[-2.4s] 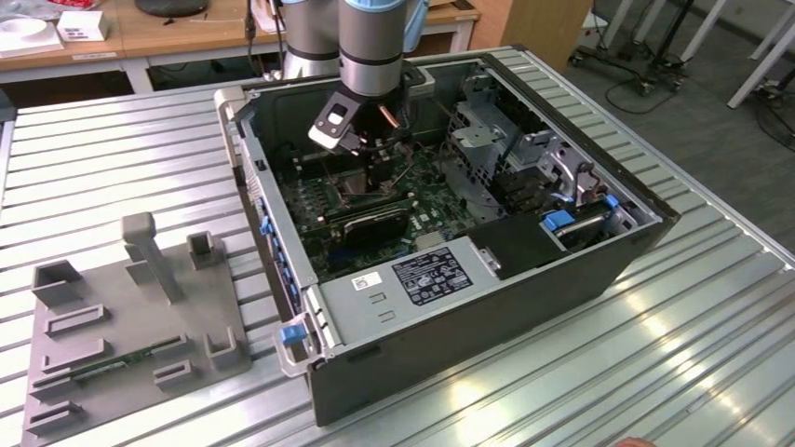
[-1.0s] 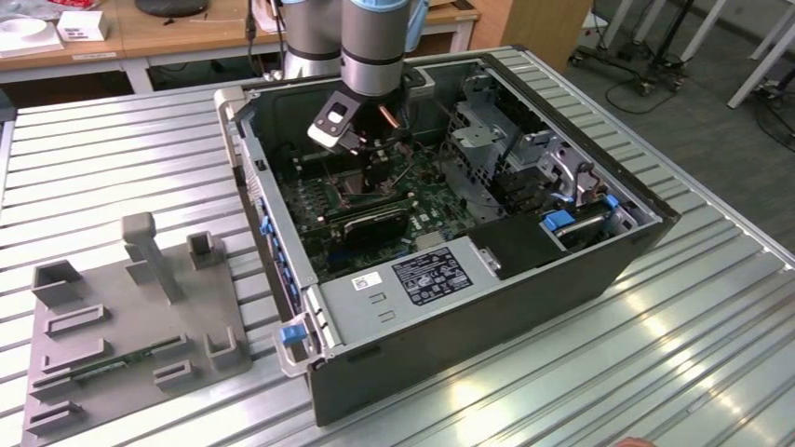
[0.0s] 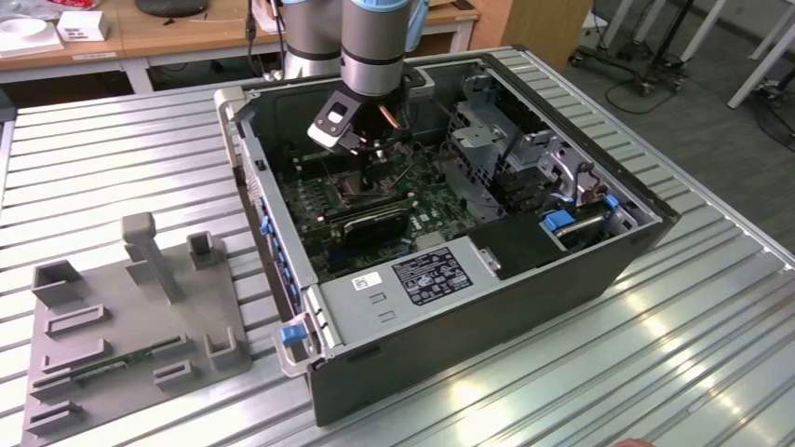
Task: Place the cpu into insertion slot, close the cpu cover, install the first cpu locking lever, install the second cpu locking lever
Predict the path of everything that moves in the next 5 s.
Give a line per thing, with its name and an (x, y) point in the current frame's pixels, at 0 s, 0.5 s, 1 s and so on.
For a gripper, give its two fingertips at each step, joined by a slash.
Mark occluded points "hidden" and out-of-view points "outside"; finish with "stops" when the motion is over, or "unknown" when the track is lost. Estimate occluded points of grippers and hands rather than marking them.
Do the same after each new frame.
gripper: (370, 195)/(359, 174) (367, 191)/(361, 180) stops

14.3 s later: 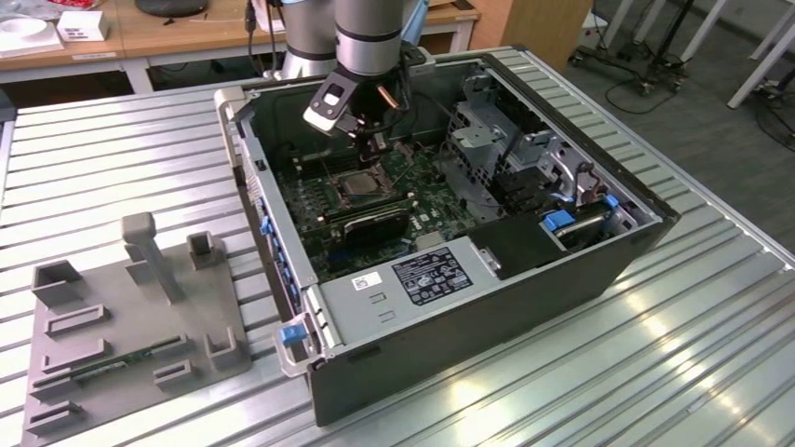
gripper: (367, 172)/(367, 172) (367, 172)/(367, 171) (367, 169)/(367, 168) (367, 164)/(367, 164) (367, 160)/(367, 159) (368, 159)/(367, 158) (370, 158)/(370, 158) (375, 157)/(375, 157) (384, 155)/(384, 154) (394, 152)/(393, 152) (403, 150)/(403, 150)

